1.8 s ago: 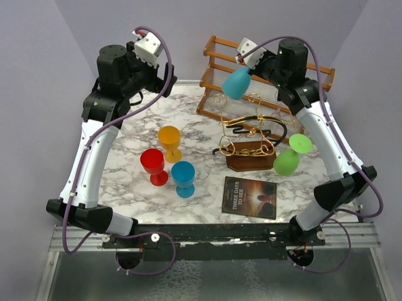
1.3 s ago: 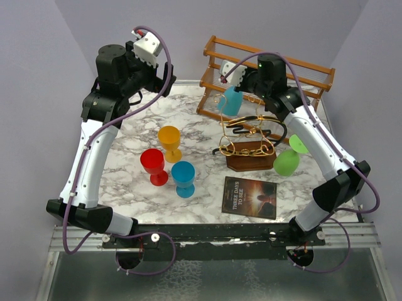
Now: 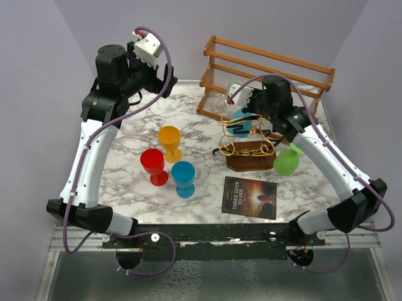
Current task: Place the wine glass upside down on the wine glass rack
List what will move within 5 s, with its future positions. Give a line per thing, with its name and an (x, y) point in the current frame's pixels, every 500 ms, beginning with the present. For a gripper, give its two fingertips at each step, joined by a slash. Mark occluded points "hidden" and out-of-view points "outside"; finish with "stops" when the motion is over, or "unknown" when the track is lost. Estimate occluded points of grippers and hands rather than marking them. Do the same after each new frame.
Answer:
light blue wine glass: (242, 119) (242, 116) (244, 115) (245, 112) (244, 107) (242, 110) (240, 115) (242, 116) (242, 115) (246, 113) (247, 112)
robot's left gripper: (154, 64)/(177, 78) (156, 66)/(178, 80) (157, 68)/(179, 82) (158, 68)/(179, 82) (158, 69)/(180, 83) (158, 69)/(180, 83) (158, 69)/(180, 83) (158, 69)/(180, 83) (159, 70)/(180, 85) (157, 75)/(178, 89) (138, 99)/(158, 108)
robot's right gripper: (255, 95)/(256, 94) (257, 92)/(258, 91) (262, 94)/(262, 93) (265, 94)/(266, 93) (263, 89)/(264, 89) (259, 89)/(260, 88) (252, 94)/(253, 93) (248, 96)/(250, 94) (245, 99)/(246, 97) (239, 101)/(242, 96) (234, 97)/(240, 87)

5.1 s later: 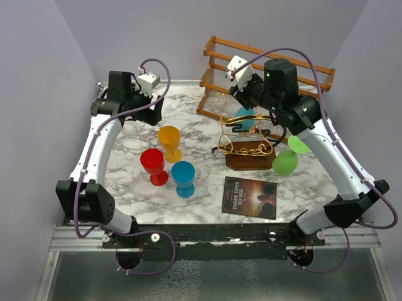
orange wine glass: (170, 143) (170, 143) (171, 138) (174, 95) (181, 66) (198, 67) (201, 69) (214, 77) (236, 112) (249, 153) (249, 159)
robot's left gripper: (144, 109)/(161, 118) (161, 128)/(168, 132) (164, 129)/(165, 129) (162, 84)/(163, 84) (167, 56)/(167, 57) (178, 61)/(179, 61) (180, 63)/(182, 63) (167, 61)/(183, 69) (149, 61)/(173, 69) (148, 71)/(172, 79) (144, 71)/(168, 78)
robot's right gripper: (233, 94)/(240, 84) (234, 97)/(240, 88) (241, 95)/(251, 84) (246, 88)/(262, 74) (228, 80)/(242, 70) (224, 73)/(231, 70) (227, 72)/(228, 72) (241, 72)/(242, 71) (263, 88)/(264, 87) (268, 125)/(268, 124) (264, 132)/(264, 131)

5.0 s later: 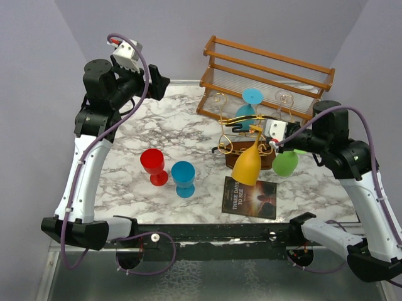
orange wine glass: (249, 159) (251, 157) (252, 156) (257, 158) (261, 159) (262, 163) (261, 166) (262, 167) (259, 168) (264, 164) (261, 162)
robot's right gripper: (264, 132)/(265, 130) (262, 133)/(262, 132) (268, 132)/(268, 130) (271, 134)/(271, 133) (276, 135)/(277, 134) (276, 141)/(277, 140) (273, 143)/(273, 142) (274, 145)/(274, 144) (268, 146)/(268, 144) (263, 150)/(264, 144) (260, 153)/(260, 146)

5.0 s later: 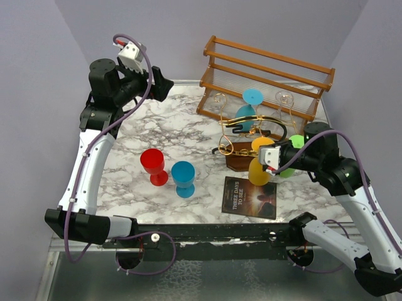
red wine glass: (154, 166) (154, 166) (154, 166) (154, 166) (153, 164) (152, 151) (164, 106) (192, 79) (201, 79) (204, 81) (211, 83)
robot's left gripper: (151, 74)/(173, 82) (151, 92)/(171, 104) (148, 124)/(162, 140) (144, 143)/(153, 154) (149, 153)/(151, 156) (146, 138)/(146, 139) (151, 93)/(152, 94) (170, 74)/(171, 74) (180, 74)/(181, 74) (183, 76)/(183, 76) (179, 79)/(185, 82)
robot's right gripper: (259, 154)/(259, 147) (254, 161)/(254, 151) (251, 166)/(251, 143) (253, 162)/(254, 137) (253, 159)/(256, 134) (258, 124)/(274, 102) (257, 99)/(277, 80) (245, 91)/(259, 76) (228, 93)/(237, 84) (231, 80)/(233, 78) (236, 75)/(237, 74)

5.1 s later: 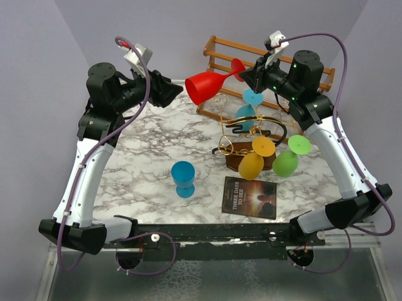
red wine glass: (212, 83) (200, 105) (201, 113) (207, 114) (209, 116) (210, 115) (208, 114) (206, 114) (205, 116) (206, 116) (208, 115)
robot's left gripper: (172, 80)/(183, 86) (138, 74)/(163, 81) (127, 73)/(154, 77) (127, 73)/(154, 77) (129, 73)/(155, 77) (131, 73)/(156, 78) (131, 74)/(157, 79) (132, 75)/(157, 81) (130, 75)/(155, 82) (129, 77)/(155, 84) (128, 78)/(154, 86)
robot's right gripper: (239, 73)/(240, 73) (225, 86)/(226, 85) (222, 94)/(223, 92) (226, 96)/(226, 94) (227, 98)/(227, 97) (226, 98)/(226, 97) (224, 94)/(224, 93) (219, 96)/(220, 95) (217, 98)/(217, 96) (215, 100)/(216, 98) (213, 105)/(214, 101)

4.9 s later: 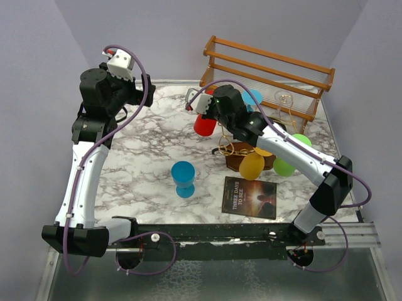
blue wine glass: (183, 178) (183, 178) (183, 178) (183, 178) (183, 178) (182, 175) (179, 164) (175, 148) (165, 108) (180, 87) (194, 85)
robot's left gripper: (129, 79)/(155, 86) (129, 79)/(154, 87) (134, 86)/(158, 95) (155, 116)/(171, 130) (175, 143)/(182, 161) (185, 157)/(187, 166) (185, 165)/(185, 165) (176, 142)/(176, 142) (155, 103)/(155, 103) (165, 78)/(165, 78) (176, 74)/(177, 74)
robot's right gripper: (214, 103)/(215, 100) (210, 108)/(212, 102) (203, 115)/(207, 104) (204, 109)/(209, 95) (236, 97)/(245, 82) (256, 99)/(268, 83) (255, 100)/(268, 83) (252, 97)/(264, 81) (244, 93)/(255, 78) (236, 90)/(245, 78) (221, 93)/(228, 86)

